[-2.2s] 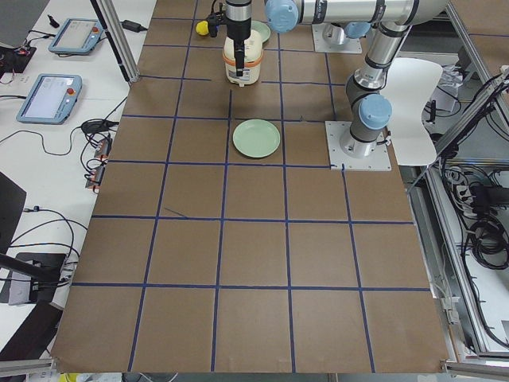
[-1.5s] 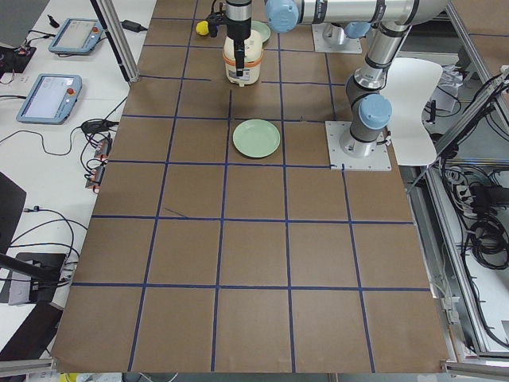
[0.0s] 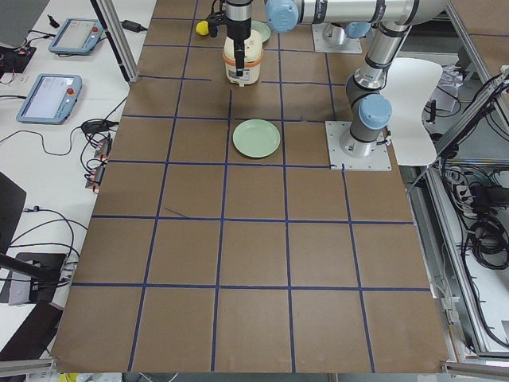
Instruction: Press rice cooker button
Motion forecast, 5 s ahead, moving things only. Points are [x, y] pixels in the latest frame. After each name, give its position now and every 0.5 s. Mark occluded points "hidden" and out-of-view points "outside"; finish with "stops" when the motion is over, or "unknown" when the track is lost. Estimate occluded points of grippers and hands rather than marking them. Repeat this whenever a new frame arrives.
white rice cooker lid: [243, 44] [243, 44] [243, 44] [243, 42] [243, 39] [243, 36] stops

